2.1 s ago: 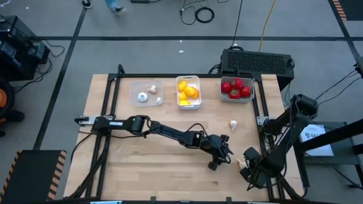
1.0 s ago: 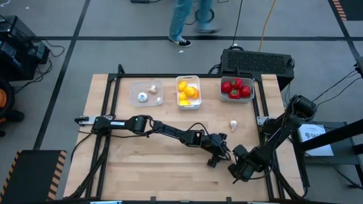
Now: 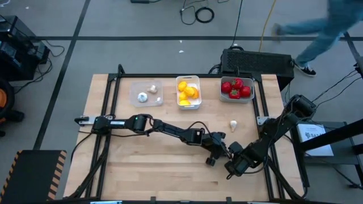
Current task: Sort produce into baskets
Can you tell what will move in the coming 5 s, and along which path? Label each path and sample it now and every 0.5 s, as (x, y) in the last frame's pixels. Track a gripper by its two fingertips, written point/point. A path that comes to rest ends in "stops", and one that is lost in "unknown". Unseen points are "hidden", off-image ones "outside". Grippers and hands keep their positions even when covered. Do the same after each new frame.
robot's left gripper: (227, 153)/(226, 155) (217, 143)/(217, 144) (179, 114)/(179, 114) (148, 93)/(148, 94) (137, 90)/(138, 90) (135, 84)/(137, 89) (166, 97)/(167, 103) (202, 126)/(202, 133) (221, 131)/(223, 137) (220, 124)/(223, 129) (219, 125)/(222, 130)
robot's right gripper: (237, 162)/(237, 162) (236, 163)/(236, 163) (226, 159)/(226, 159) (215, 147)/(215, 147) (213, 147)/(213, 147) (213, 147)/(213, 147) (214, 149)/(214, 149) (227, 143)/(227, 143) (245, 135)/(245, 135) (240, 130)/(240, 130) (236, 130)/(236, 130)

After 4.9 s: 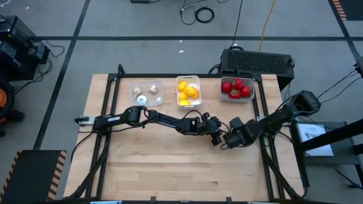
robot's left gripper: (219, 125)/(222, 130) (219, 124)/(221, 130) (222, 123)/(224, 129) (225, 123)/(228, 129) (228, 125)/(230, 131) (226, 129)/(226, 129) (200, 121)/(200, 121) (162, 91)/(162, 92) (142, 90)/(143, 90) (137, 88)/(139, 93) (133, 81)/(137, 86)
robot's right gripper: (237, 131)/(237, 131) (231, 129)/(231, 129) (231, 128)/(231, 128) (232, 119)/(232, 119) (232, 118)/(232, 118) (232, 118)/(232, 118) (231, 123)/(231, 123) (228, 128)/(228, 128) (227, 129)/(227, 129) (226, 125)/(226, 125) (222, 120)/(222, 120)

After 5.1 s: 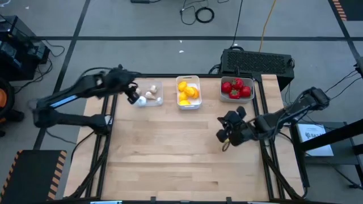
robot's left gripper: (133, 81)/(137, 86) (145, 96)/(147, 102) (149, 102)/(150, 108) (147, 103)/(149, 109) stops
robot's right gripper: (219, 118)/(219, 118) (201, 115)/(201, 115) (215, 101)/(215, 101) (223, 109)/(223, 109) (227, 113)/(227, 113) stops

